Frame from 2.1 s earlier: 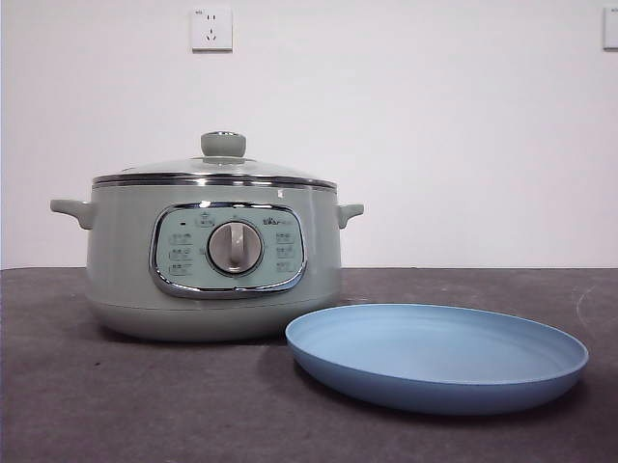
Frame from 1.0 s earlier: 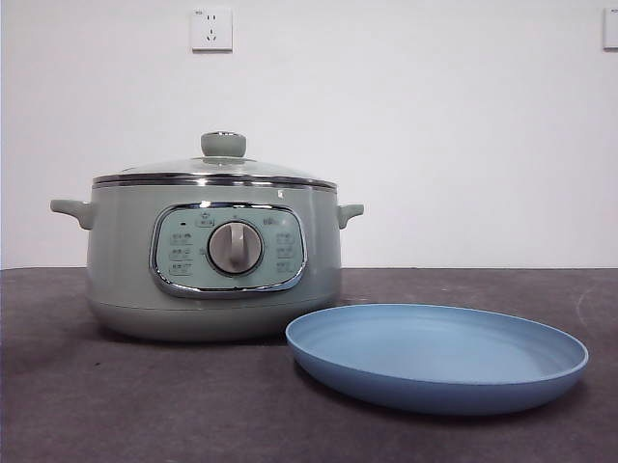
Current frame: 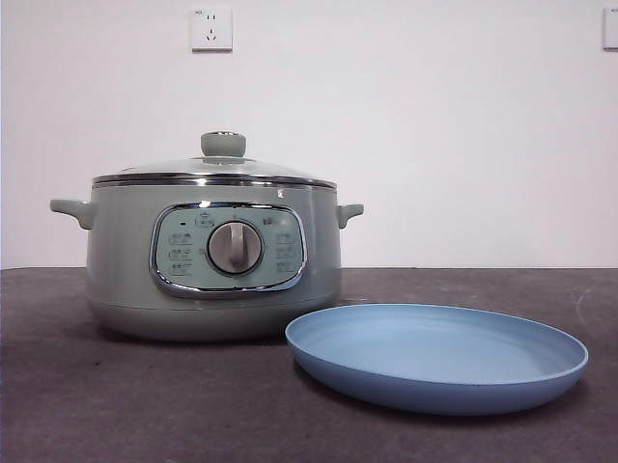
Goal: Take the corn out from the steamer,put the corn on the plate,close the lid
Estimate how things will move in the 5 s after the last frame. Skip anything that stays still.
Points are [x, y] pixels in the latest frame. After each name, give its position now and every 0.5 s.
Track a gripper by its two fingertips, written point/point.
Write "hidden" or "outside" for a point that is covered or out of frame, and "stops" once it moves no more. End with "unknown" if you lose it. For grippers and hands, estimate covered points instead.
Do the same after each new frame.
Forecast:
glass lid with knob: [215, 168] [215, 168] [215, 168] [215, 168] [215, 168] [215, 168] [213, 149] [204, 83] [154, 2] hidden hidden
left gripper: outside outside [167, 58]/[223, 25] [184, 104]/[241, 81] [206, 159]/[259, 150] [214, 160]/[247, 154] [213, 136]/[243, 131] [199, 59]/[233, 54] outside outside outside
right gripper: outside [573, 14]/[584, 21] [573, 14]/[585, 21] [574, 15]/[586, 22] [576, 16]/[587, 23] [576, 16]/[588, 24] [578, 18]/[589, 26] [582, 24]/[593, 30] [497, 14]/[506, 23] [344, 53]/[371, 72] [189, 105]/[268, 148]

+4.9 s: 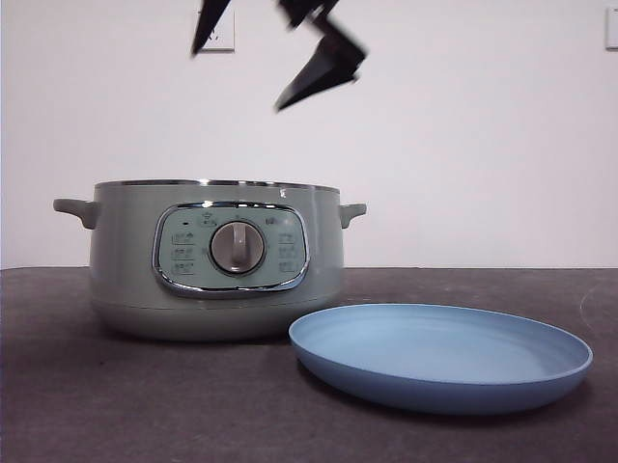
glass lid with knob: hidden hidden hidden hidden hidden hidden hidden hidden [145, 26] [197, 100] [210, 146]
yellow corn cob: hidden hidden hidden [300, 31] [427, 12] [457, 252] [444, 336] [441, 341] stops
left gripper: outside outside outside outside outside outside outside outside outside [190, 78]/[227, 69] [206, 129]/[240, 122]
right gripper: [193, 55]/[276, 109] [181, 228]/[249, 245] [195, 247]/[243, 256] [254, 70]/[296, 67] [385, 12]/[428, 4] [408, 236]/[454, 234] [399, 316]/[450, 319] [401, 155]/[497, 200] outside outside outside

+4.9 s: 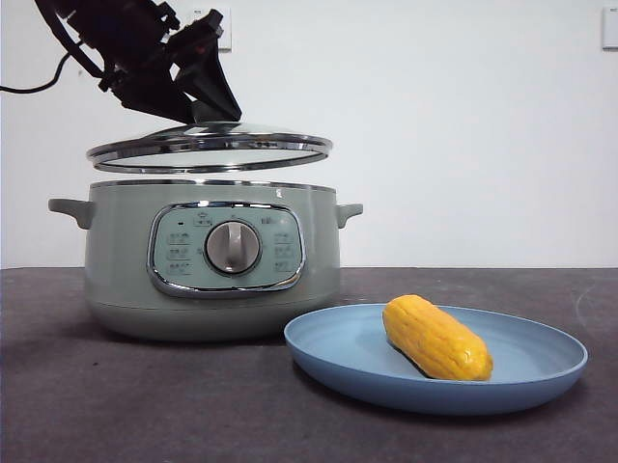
glass lid with knob: [210, 144] [214, 161] [215, 165] stops
left gripper: [205, 126]/[239, 119] [215, 151]/[247, 144] [215, 156]/[247, 150] [210, 158]/[242, 153] [209, 158]/[240, 153] [187, 147]/[240, 139] [152, 58]/[203, 28] outside outside outside outside

